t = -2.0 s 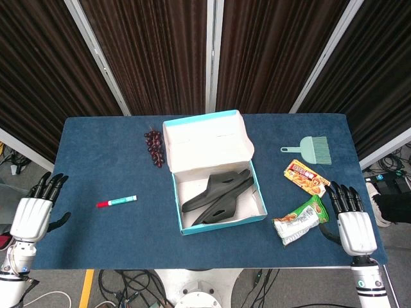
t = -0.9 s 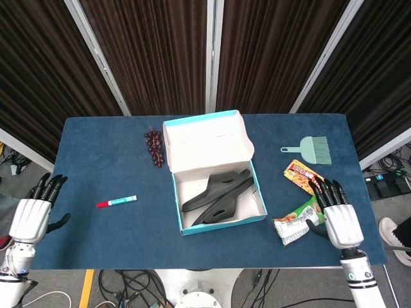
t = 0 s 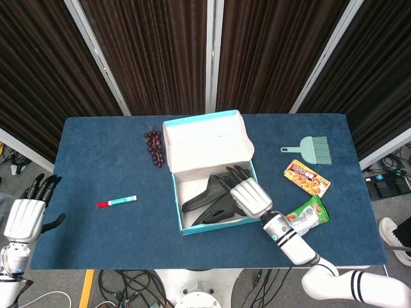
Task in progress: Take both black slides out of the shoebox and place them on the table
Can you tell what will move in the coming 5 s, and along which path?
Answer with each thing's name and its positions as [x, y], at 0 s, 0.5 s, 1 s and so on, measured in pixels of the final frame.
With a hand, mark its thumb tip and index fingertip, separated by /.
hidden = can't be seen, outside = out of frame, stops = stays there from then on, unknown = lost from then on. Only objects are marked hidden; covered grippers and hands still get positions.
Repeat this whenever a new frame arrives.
black slide sandal: [223, 203] [223, 203] [223, 203] [223, 203] [222, 203] [220, 203] [219, 202] [218, 202] [217, 200] [209, 196] [204, 193]
black slide sandal: [216, 189] [216, 189] [216, 189] [216, 189] [216, 189] [216, 189] [216, 189] [216, 187] [215, 185] [209, 180] [209, 181]
left robot hand: [64, 214]/[61, 177] [62, 213]/[58, 176] [63, 212]/[58, 175] [61, 212]/[57, 175] stops
right robot hand: [231, 207]/[214, 176] [214, 212]/[198, 184] [207, 218]/[193, 191] [200, 219]/[187, 196] [198, 219]/[188, 202] [196, 219]/[191, 205] [196, 218]/[191, 204] [197, 216]/[191, 202] [197, 213]/[192, 198] [201, 208]/[193, 190] [207, 205]/[195, 184]

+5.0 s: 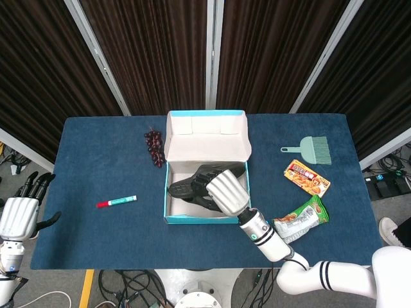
black slide sandal: [204, 193] [226, 171] [268, 169] [304, 178] [301, 180] [300, 179] [292, 189] [292, 186] stops
left robot hand: [60, 212]/[55, 175] [64, 212]/[59, 174] [68, 213]/[64, 175] [70, 214]/[68, 177] [68, 215]/[66, 178] [67, 216]/[66, 178] [67, 216]/[65, 178] [67, 214]/[64, 177] [64, 213]/[59, 176] [59, 213]/[53, 175] [57, 213]/[51, 175]
right robot hand: [207, 205]/[195, 184] [229, 190]/[224, 164] [273, 189]/[267, 159] [308, 195]/[300, 166] [303, 193]/[294, 167] [298, 192]/[293, 168] [284, 194]/[277, 164] [267, 188]/[252, 148] [211, 201]/[191, 173] [198, 204]/[180, 182] [192, 204]/[178, 186]

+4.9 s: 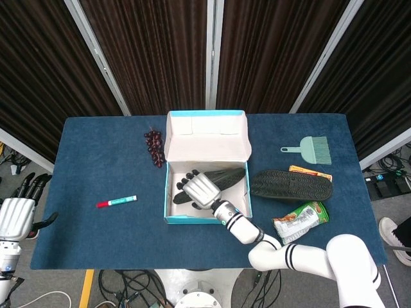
black slide sandal: [210, 184] [209, 184] [206, 177] [218, 162] [273, 163] [296, 168] [301, 172] [294, 168] [290, 163] stops
left robot hand: [57, 213]/[51, 175] [55, 214]/[48, 176] [57, 213]/[51, 175] [60, 212]/[55, 175] [67, 212]/[65, 175] stops
right robot hand: [193, 205]/[177, 186] [189, 201]/[180, 185] [189, 194]/[187, 170] [204, 184]/[194, 162] [254, 184]/[249, 160] [275, 184]/[269, 162] [279, 185]/[274, 165] [277, 185]/[270, 162] [277, 185]/[265, 154] [292, 199]/[285, 158] [317, 224]/[318, 182]

